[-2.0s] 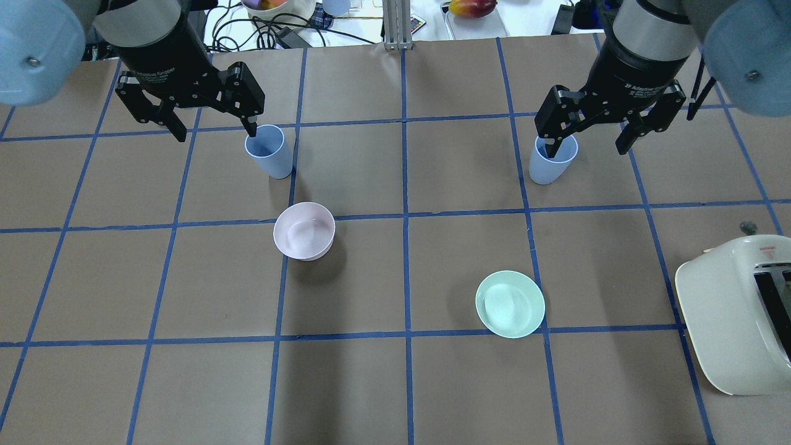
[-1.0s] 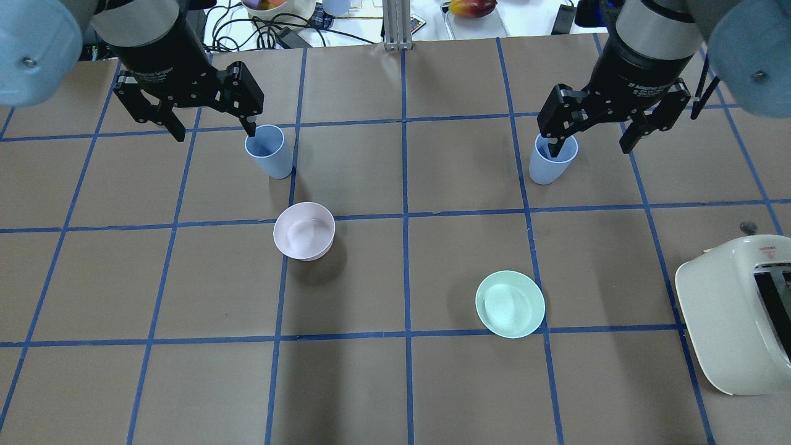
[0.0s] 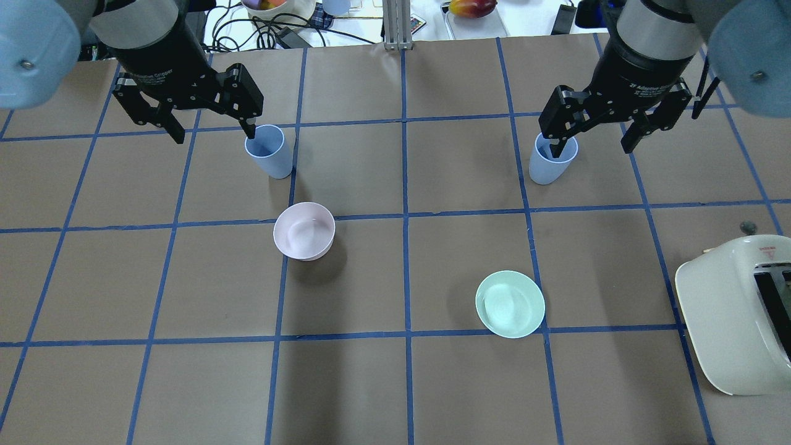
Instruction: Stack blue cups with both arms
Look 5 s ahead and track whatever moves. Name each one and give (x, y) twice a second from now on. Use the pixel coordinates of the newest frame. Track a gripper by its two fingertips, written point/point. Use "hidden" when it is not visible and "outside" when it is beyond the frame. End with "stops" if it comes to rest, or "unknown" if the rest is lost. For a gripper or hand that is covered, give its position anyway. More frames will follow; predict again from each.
blue cup: (269, 151) (269, 151) (269, 151) (269, 151) (269, 151) (269, 151) (280, 150) (291, 148) (306, 148) (357, 164) (391, 173)
robot's left gripper: (186, 139)/(250, 134) (186, 139)/(251, 134) (196, 133)/(258, 128) (233, 105)/(283, 102) (256, 115)/(300, 113) (263, 136)/(304, 134) (280, 139)/(292, 139) (284, 134)/(285, 133) (319, 135)/(321, 135) (387, 156)/(388, 155) (411, 156)/(413, 155)
robot's right gripper: (556, 153)/(621, 149) (556, 151)/(621, 147) (573, 138)/(634, 133) (594, 115)/(646, 109) (569, 119)/(612, 115) (561, 137)/(602, 132) (557, 150)/(597, 146) (556, 154)/(592, 151) (564, 159)/(581, 158) (576, 155)/(578, 155) (582, 139)/(584, 139)

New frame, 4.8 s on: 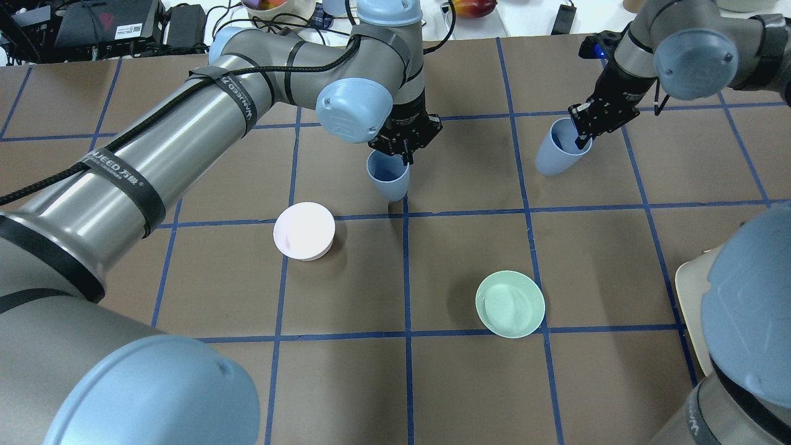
blue cup: (562, 146) (562, 141) (562, 136) (529, 131) (450, 139) (420, 138) (407, 134) (405, 138) (405, 142) (400, 151) (399, 155)
robot's left gripper: (405, 159)/(407, 159) (414, 157)/(415, 156) (405, 155)/(423, 150) (340, 144)/(394, 137) (258, 159)/(324, 153) (229, 155)/(292, 147) (206, 130)/(268, 126) stops
robot's right gripper: (580, 145)/(582, 145) (581, 136)/(584, 136) (579, 135)/(581, 135) (550, 131)/(552, 131) (468, 140)/(470, 140) (431, 137)/(434, 137) (428, 136)/(430, 136) (426, 140)/(429, 140) (426, 144)/(429, 144) (412, 141)/(442, 143) (422, 123)/(472, 124)

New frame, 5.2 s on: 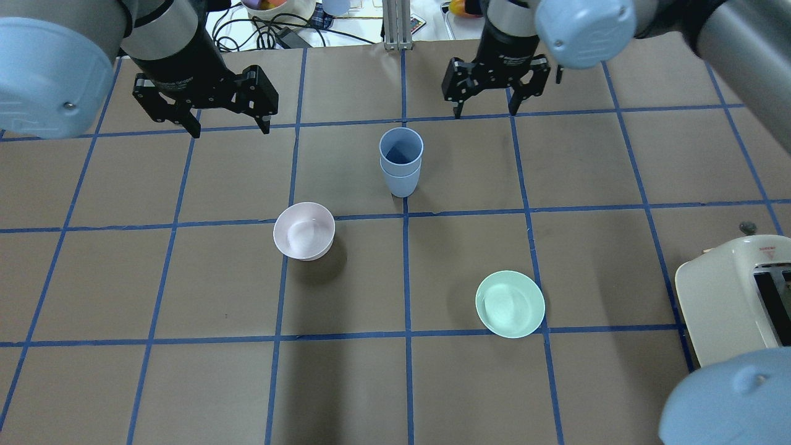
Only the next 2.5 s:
robot's right gripper: (460, 115)/(511, 113) (542, 133)/(598, 127) (557, 157)/(619, 152) (570, 163)/(635, 155) (560, 152)/(626, 144) (558, 152)/(623, 144)

